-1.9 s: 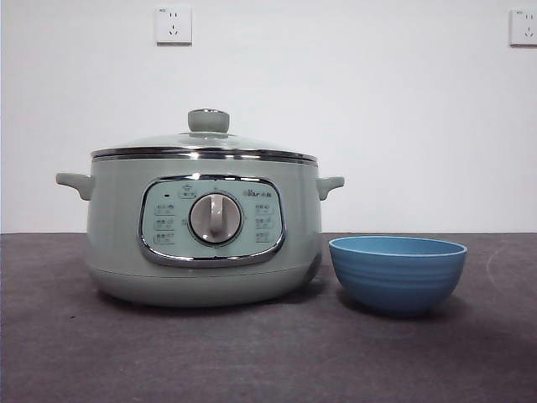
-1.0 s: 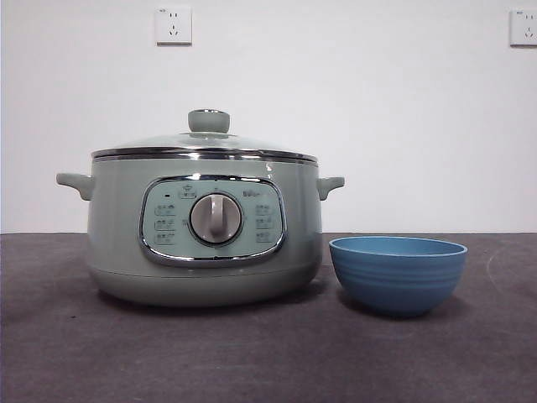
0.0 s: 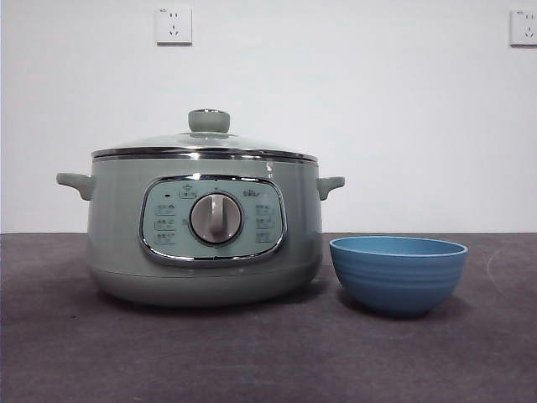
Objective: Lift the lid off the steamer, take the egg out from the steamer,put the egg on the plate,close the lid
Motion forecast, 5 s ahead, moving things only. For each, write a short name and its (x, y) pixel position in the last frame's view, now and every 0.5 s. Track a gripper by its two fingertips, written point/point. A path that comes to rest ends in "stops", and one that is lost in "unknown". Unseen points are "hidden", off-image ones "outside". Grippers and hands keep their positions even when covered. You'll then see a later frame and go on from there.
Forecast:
glass steamer lid with knob: (204, 141) (204, 141) (204, 141) (204, 141) (204, 141) (204, 141) (204, 141) (201, 115) (196, 81) hidden hidden
left gripper: outside outside (91, 7)/(141, 0) (139, 38)/(192, 22) (176, 94)/(229, 79) (191, 130)/(237, 124) (200, 130)/(237, 129) (195, 98)/(233, 96) (190, 57)/(227, 55) outside outside
right gripper: outside outside outside outside outside outside outside outside outside (325, 13)/(381, 56) (185, 101)/(256, 133)

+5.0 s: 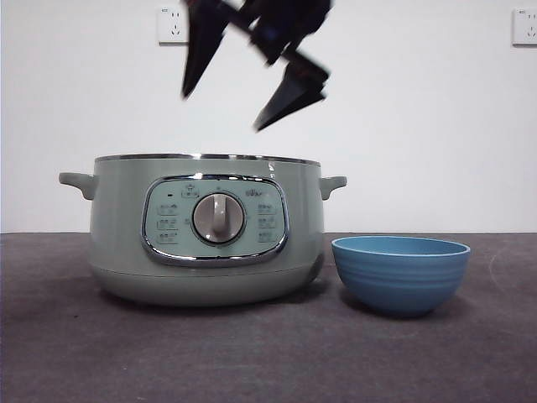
glass steamer lid with knob: hidden hidden hidden hidden hidden hidden hidden hidden (119, 2) (166, 74) (194, 118)
brown egg: hidden hidden hidden hidden (306, 23) (405, 81) (402, 202) hidden hidden hidden hidden
left gripper: outside outside outside outside outside outside outside outside outside (178, 71)/(218, 71) (191, 100)/(230, 100)
right gripper: (185, 97)/(256, 129) (189, 199)/(254, 212) (183, 229)/(235, 237) (199, 202)/(234, 209) (277, 33)/(317, 45) (374, 94)/(415, 103) (371, 223)/(414, 220) (368, 279)/(409, 280) (342, 257)/(405, 258) outside outside

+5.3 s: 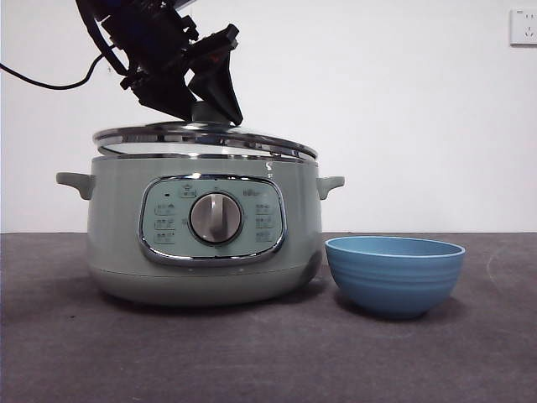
left gripper: (201, 123)/(240, 123) (199, 128)/(237, 128) (198, 128)/(238, 129) (190, 125)/(241, 124) (151, 70)/(204, 71) outside outside outside outside outside outside

